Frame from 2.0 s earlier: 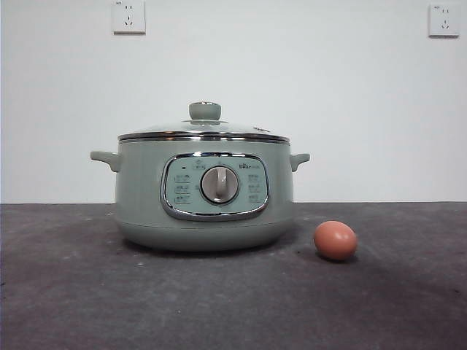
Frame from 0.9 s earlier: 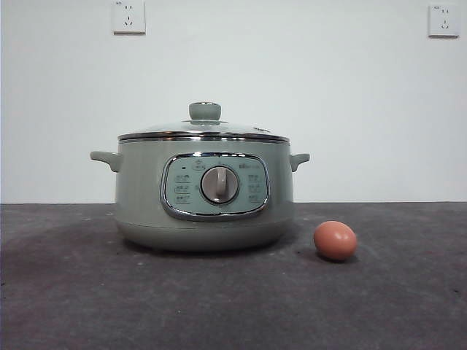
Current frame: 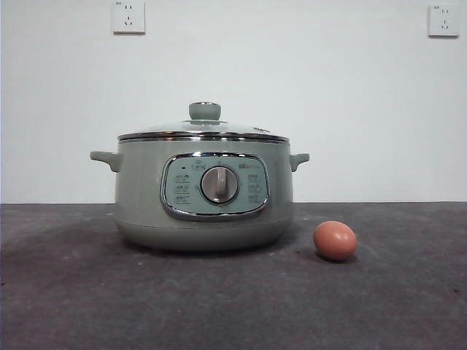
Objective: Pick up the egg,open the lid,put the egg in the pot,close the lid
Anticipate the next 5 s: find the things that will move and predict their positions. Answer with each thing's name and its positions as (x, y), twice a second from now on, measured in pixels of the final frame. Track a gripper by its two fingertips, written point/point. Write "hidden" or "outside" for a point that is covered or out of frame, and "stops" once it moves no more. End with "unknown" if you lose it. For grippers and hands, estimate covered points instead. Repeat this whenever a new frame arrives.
left gripper: outside outside outside (180, 98)/(221, 82) (183, 111)/(226, 101) (190, 120)/(224, 114) (192, 113)/(217, 109) (190, 106)/(216, 103) outside outside outside
right gripper: outside outside outside outside outside outside outside outside (363, 74)/(424, 114) (307, 189)/(371, 202) (305, 233)/(367, 238)

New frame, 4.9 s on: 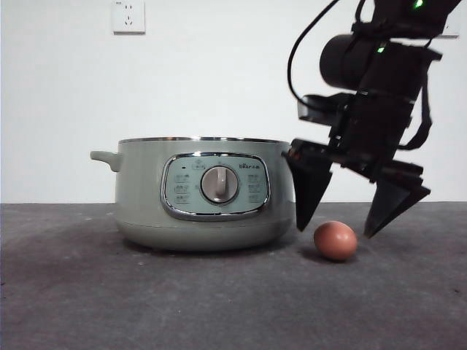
glass pot lid with knob: hidden hidden hidden hidden hidden hidden hidden hidden hidden (82, 0) (152, 43)
brown egg: (335, 241) (346, 242) (341, 177) (289, 40) (209, 125) hidden hidden hidden hidden hidden hidden
right gripper: (301, 230)/(367, 237) (317, 240)/(367, 240) (318, 179)/(359, 176) (268, 38)/(306, 44) (193, 124)/(221, 126) (196, 172)/(223, 173) (190, 185)/(227, 188) (185, 60)/(226, 73) outside outside outside

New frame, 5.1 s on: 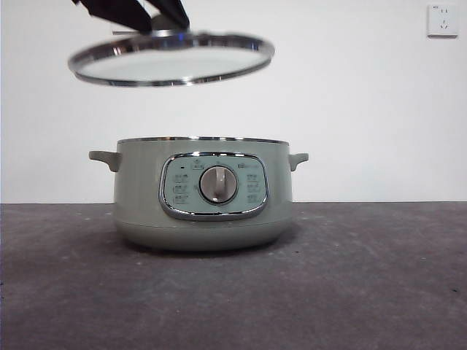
glass pot lid with knob: (171, 54) (196, 84) (201, 122) (203, 128) stops
left gripper: (153, 33)/(187, 28) (184, 68)/(211, 64) (191, 110)/(217, 106) (192, 119)/(219, 114) (189, 112)/(221, 105) (183, 71)/(215, 61) outside outside outside outside outside

